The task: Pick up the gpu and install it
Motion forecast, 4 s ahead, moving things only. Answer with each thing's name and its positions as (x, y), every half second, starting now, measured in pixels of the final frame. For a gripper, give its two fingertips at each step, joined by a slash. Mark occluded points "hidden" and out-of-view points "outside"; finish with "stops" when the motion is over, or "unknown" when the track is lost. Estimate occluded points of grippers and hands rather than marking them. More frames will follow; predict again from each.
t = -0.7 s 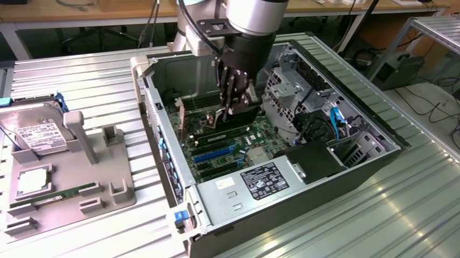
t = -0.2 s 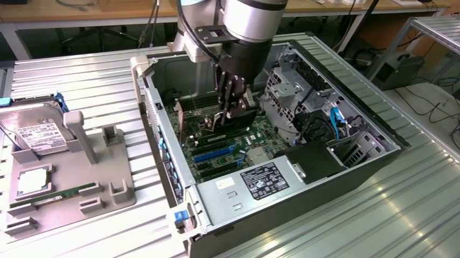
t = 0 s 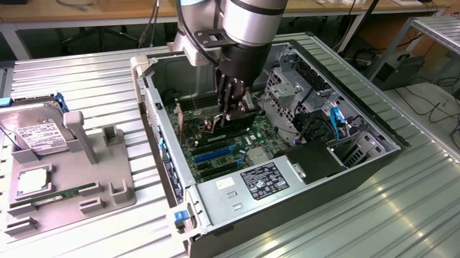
black graphics card: (216, 127) (215, 130) (215, 134) (214, 137) (213, 140) (213, 143) stops
gripper: (222, 119)/(226, 125) (222, 122)/(225, 128) (222, 125)/(225, 132) (220, 130)/(223, 136) (218, 133)/(222, 139) (218, 136)/(221, 142) stops

